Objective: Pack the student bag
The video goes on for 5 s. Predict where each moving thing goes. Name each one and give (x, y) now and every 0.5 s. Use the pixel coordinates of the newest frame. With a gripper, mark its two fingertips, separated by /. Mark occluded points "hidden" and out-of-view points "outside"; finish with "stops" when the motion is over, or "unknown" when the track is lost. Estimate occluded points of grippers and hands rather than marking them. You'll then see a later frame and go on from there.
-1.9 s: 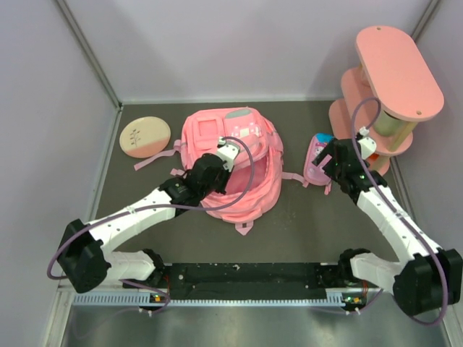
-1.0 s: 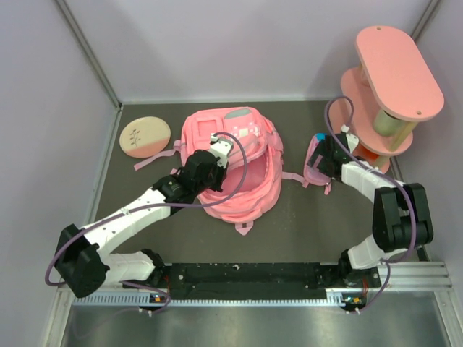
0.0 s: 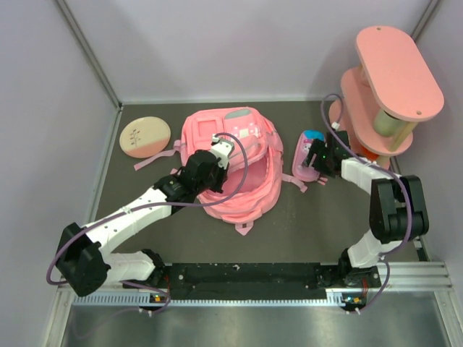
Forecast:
pink backpack: (232, 163) (232, 163) (232, 163) (229, 164) (226, 164) (225, 164) (225, 164) (224, 165) (225, 167) (226, 168) (221, 165)
pink and blue pencil case: (308, 155) (304, 165) (297, 163) (291, 161) (286, 160) (288, 157) (293, 157) (281, 172) (259, 188) (234, 177) (224, 168)
robot's right gripper: (304, 164)/(319, 171) (306, 175)/(327, 183) (295, 161)/(309, 169) (290, 162)/(301, 168) (284, 158)/(295, 164) (275, 167)/(286, 170) (292, 161)/(299, 164) (278, 190)/(282, 192) (260, 199)/(263, 202) (231, 183)/(233, 187) (226, 171)/(230, 174)

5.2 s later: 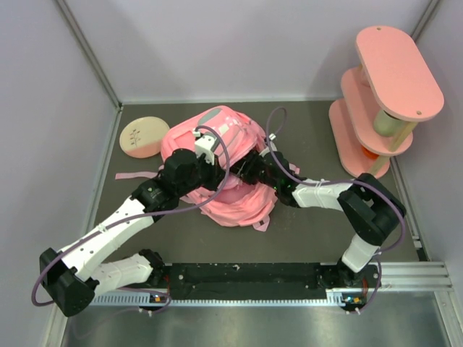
robot's left gripper: (227, 172)/(227, 172) (227, 174)/(227, 174) (227, 174)/(227, 174) (227, 174)/(227, 174) (227, 174)/(227, 174) (227, 174)/(227, 174) (223, 173)/(240, 181) (188, 180)/(211, 179) (185, 201)/(205, 195) (187, 199)/(206, 194) (189, 197)/(208, 192)
robot's right gripper: (225, 167)/(229, 170) (226, 171)/(234, 174) (227, 176)/(236, 179) (229, 175)/(232, 177) (222, 165)/(228, 169) (231, 170)/(243, 176) (272, 172)/(286, 179) (270, 187)/(288, 192) (258, 202)/(274, 207) (266, 197)/(267, 198) (268, 185)/(286, 187)

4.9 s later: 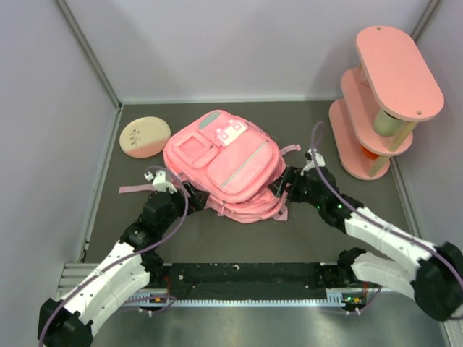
robot's left gripper: (188, 197)/(207, 192) (195, 197)/(210, 189) (176, 183)/(188, 168) (190, 194)/(204, 186) (202, 194)/(213, 187) (204, 193)/(214, 188) (208, 191)/(212, 189) stops
robot's right gripper: (269, 185)/(285, 188) (249, 199)/(274, 192) (243, 175)/(270, 174) (230, 201)/(253, 201) (226, 211)/(241, 214) (218, 210)/(230, 214) (216, 207)/(225, 210) (218, 207)/(226, 210) (221, 206)/(224, 207) (223, 207)/(224, 207) (242, 208)/(242, 208)

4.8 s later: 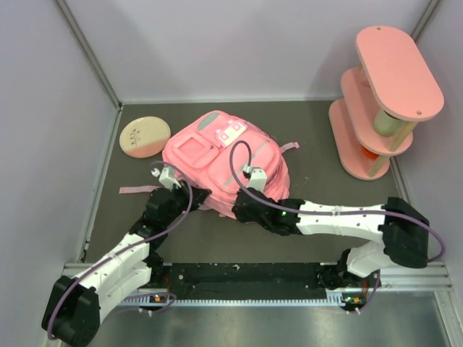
pink backpack: (226, 166) (226, 166) (240, 167) (257, 170) (257, 170) (257, 170) (257, 169) (257, 168) (256, 168) stops
robot's left gripper: (208, 190)/(208, 190) (208, 191)/(209, 191) (222, 179)/(222, 179) (207, 184)/(221, 183) (220, 195)/(228, 191) (226, 191)/(226, 191) (210, 184)/(218, 182) (198, 197)/(210, 195) (206, 208)/(216, 203) (217, 205)/(217, 205) (203, 196)/(204, 196)
robot's right gripper: (235, 208)/(236, 208) (253, 207)/(253, 207) (250, 216)/(250, 216) (239, 213)/(239, 213) (238, 213)/(238, 213) (245, 216)/(246, 216) (256, 215)/(256, 215) (242, 213)/(242, 213) (235, 212)/(236, 212) (236, 214)/(236, 214) (244, 217)/(244, 217)

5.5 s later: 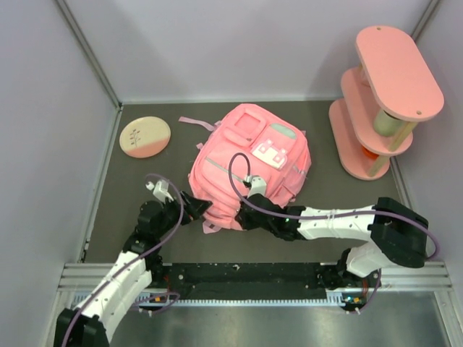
robot's left gripper: (198, 207)/(211, 202) (204, 211)/(213, 205) (198, 197)/(198, 197) (190, 202)/(205, 197) (198, 212)/(209, 205) (214, 206)/(214, 206) (200, 198)/(200, 198) (200, 199)/(200, 199) (195, 201)/(207, 195) (200, 201)/(210, 194) (204, 201)/(214, 194)
robot's right gripper: (237, 217)/(237, 217) (233, 218)/(233, 218) (236, 216)/(237, 216) (238, 216)/(239, 216) (235, 216)/(235, 216) (233, 215)/(234, 215) (241, 211)/(241, 210) (242, 223)/(252, 220) (247, 234)/(265, 228) (242, 216)/(262, 210) (236, 213)/(249, 209)

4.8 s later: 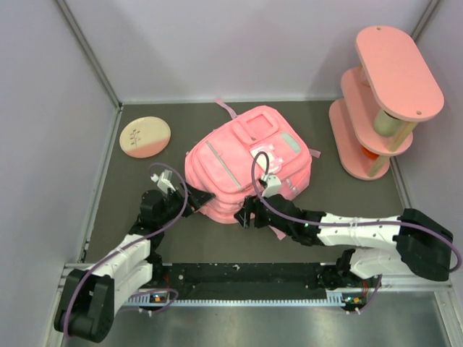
robot's left gripper: (204, 201)/(214, 194) (205, 201)/(214, 195) (207, 200)/(207, 200) (203, 201)/(203, 201) (201, 201)/(201, 201) (205, 202)/(216, 195) (212, 193)/(212, 193) (196, 195)/(196, 195) (193, 196)/(193, 196) (163, 183)/(182, 175) (165, 162)/(185, 154)
robot's right gripper: (236, 214)/(252, 210) (235, 209)/(241, 208) (238, 208)/(238, 208) (254, 200)/(255, 200) (280, 190)/(281, 190) (272, 194)/(273, 194) (273, 196)/(273, 196) (282, 187)/(283, 187) (284, 188)/(306, 191) (275, 198)/(293, 204) (271, 206)/(288, 211)

